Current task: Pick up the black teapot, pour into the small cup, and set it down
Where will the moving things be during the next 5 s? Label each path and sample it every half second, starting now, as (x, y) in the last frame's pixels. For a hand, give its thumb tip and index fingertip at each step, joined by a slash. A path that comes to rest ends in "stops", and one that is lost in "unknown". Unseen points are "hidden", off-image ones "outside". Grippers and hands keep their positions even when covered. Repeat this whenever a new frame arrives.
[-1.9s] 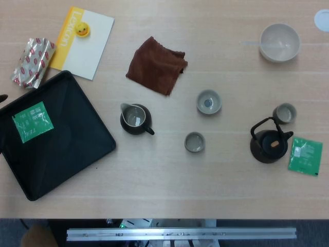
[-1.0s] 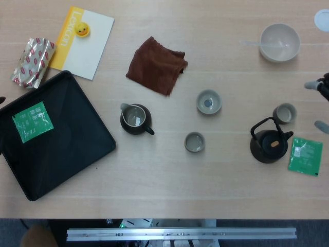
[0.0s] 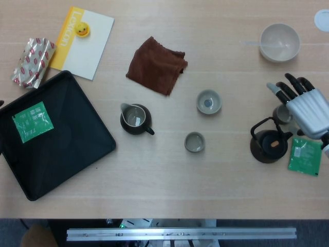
black teapot: (269, 144) (268, 143) (264, 141) (261, 139) (260, 138) (260, 136) (262, 135) (264, 134) (264, 134) (266, 131) (271, 123)
right robot hand: (290, 129)/(268, 85) (279, 123)/(255, 81) (259, 115)/(234, 74) (240, 108)/(214, 68) (241, 112)/(215, 73) (239, 119)/(214, 86) (237, 137)/(209, 99) (235, 149)/(204, 113) (246, 151)/(214, 116) (259, 150)/(229, 111) (275, 138)/(252, 93)

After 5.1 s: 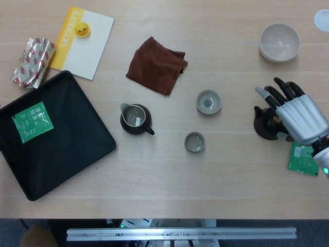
black teapot: (272, 121) (273, 121) (273, 120) (273, 120) (272, 121) (267, 122) (263, 123) stops
right robot hand: (279, 135)/(257, 89) (289, 124)/(272, 77) (290, 125)/(278, 86) (297, 132)/(286, 93) (315, 146)/(302, 107) (304, 142)/(290, 104) (300, 130)/(287, 92) (274, 122)/(266, 91) (260, 118)/(254, 91) (258, 120)/(253, 94) (259, 124)/(255, 99)

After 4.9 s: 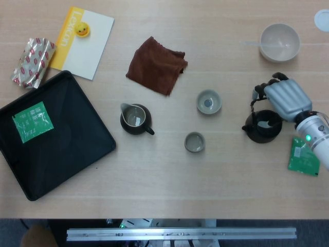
black teapot: (263, 124) (264, 128) (264, 132) (264, 133) (264, 133) (262, 132) (257, 130) (257, 129) (260, 127) (261, 122) (257, 111)
right robot hand: (259, 123)/(254, 98) (260, 127)/(256, 103) (263, 133)/(259, 110) (265, 139)/(263, 117) (265, 142)/(265, 121) (262, 143)/(264, 124) (257, 140)/(262, 123) (250, 138)/(263, 122) (245, 125)/(264, 120) (249, 110)/(264, 115) (255, 97)/(262, 104)

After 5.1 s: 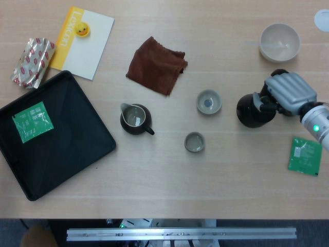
black teapot: (256, 109) (256, 105) (249, 96) (242, 88) (248, 83) (260, 82) (284, 83) (312, 87) (325, 93) (326, 93) (324, 90)
right robot hand: (256, 94)/(262, 101) (253, 84)/(259, 93) (243, 74)/(250, 84) (233, 70)/(240, 79) (235, 71)/(244, 77) (248, 70)/(257, 76) (273, 70)/(282, 77) (303, 73)/(311, 80) (317, 79)/(326, 86) (315, 82)/(324, 87) (311, 83)/(321, 86)

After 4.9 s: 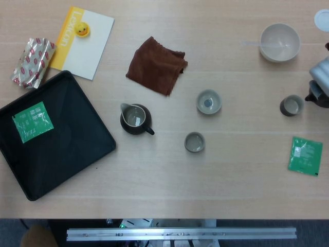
black teapot: (324, 91) (324, 88) (323, 85) (320, 83) (317, 82) (316, 82) (316, 83) (315, 84) (299, 87) (263, 113) (257, 119)
right robot hand: (312, 82)/(321, 86) (309, 84)/(319, 85) (306, 84)/(316, 84) (303, 83)/(312, 82) (301, 83)/(309, 81) (300, 84)/(308, 82) (300, 84)/(308, 83) (298, 84)/(309, 83) (285, 82)/(295, 84) (252, 106)/(261, 108) (244, 116)/(253, 116)

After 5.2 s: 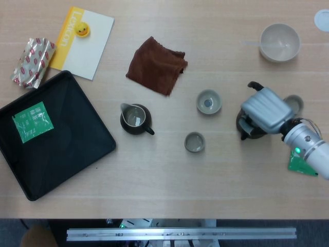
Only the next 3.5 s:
right robot hand: (241, 120)/(249, 119) (240, 125)/(248, 124) (240, 126)/(245, 121) (240, 128)/(238, 112) (243, 129)/(233, 102) (286, 98)/(278, 72) outside outside

